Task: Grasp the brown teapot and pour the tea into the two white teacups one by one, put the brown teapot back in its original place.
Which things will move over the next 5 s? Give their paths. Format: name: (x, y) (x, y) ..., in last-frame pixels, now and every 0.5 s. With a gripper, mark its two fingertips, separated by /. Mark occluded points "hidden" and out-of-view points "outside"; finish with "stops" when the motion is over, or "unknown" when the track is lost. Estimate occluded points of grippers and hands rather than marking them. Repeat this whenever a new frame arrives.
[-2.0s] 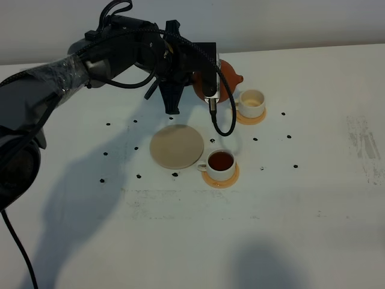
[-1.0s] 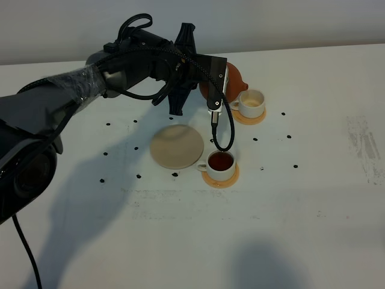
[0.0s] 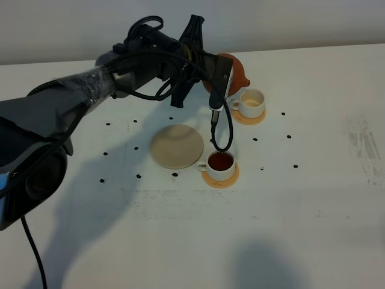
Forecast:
brown teapot: (223, 73) (227, 72) (228, 69) (228, 69) (227, 70) (228, 69) (230, 68) (230, 67) (230, 66) (229, 64) (231, 61)
black robot gripper: (199, 69)/(201, 62) (204, 66)/(206, 60) (205, 62)/(208, 56) (206, 60)/(210, 54) (207, 59)/(211, 54) (208, 58)/(212, 53) (210, 57)/(215, 52) (210, 55)/(215, 50) (210, 54)/(215, 50) (210, 53)/(215, 48) (212, 50)/(217, 45)

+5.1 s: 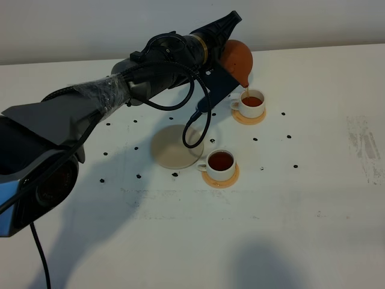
brown teapot: (232, 60) (233, 59) (233, 59) (234, 59) (235, 58) (235, 58) (235, 58) (233, 61) (224, 59) (211, 49) (197, 39)
black robot gripper: (212, 49)/(217, 45) (214, 48)/(219, 43) (214, 48)/(220, 43) (215, 47)/(221, 43) (216, 46)/(222, 42) (217, 46)/(222, 43) (217, 46)/(222, 42) (214, 49)/(219, 45) (205, 54)/(208, 49) (194, 54)/(192, 50) (182, 55)/(176, 51)

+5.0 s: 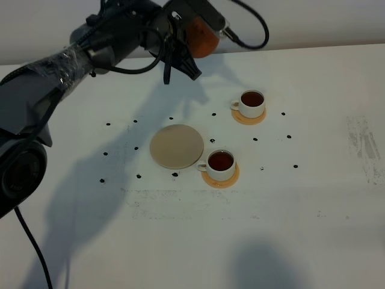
brown teapot: (196, 38) (198, 58) (199, 74) (200, 85) (205, 72) (199, 71) (184, 86) (172, 112) (169, 130) (172, 137) (172, 140)
black robot gripper: (181, 55)/(175, 51) (184, 75)/(178, 71) (186, 91)/(180, 88) (188, 102)/(182, 99) (192, 90)/(186, 87) (184, 89)/(178, 85) (167, 105)/(160, 101) (156, 131)/(149, 128) (154, 149)/(148, 146) (158, 155)/(152, 152) (158, 158)/(151, 155)

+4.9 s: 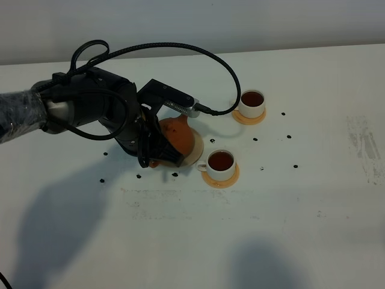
black robot gripper: (158, 158)/(152, 155) (158, 159)/(151, 155) (162, 149)/(136, 135) outside outside outside outside outside outside outside outside

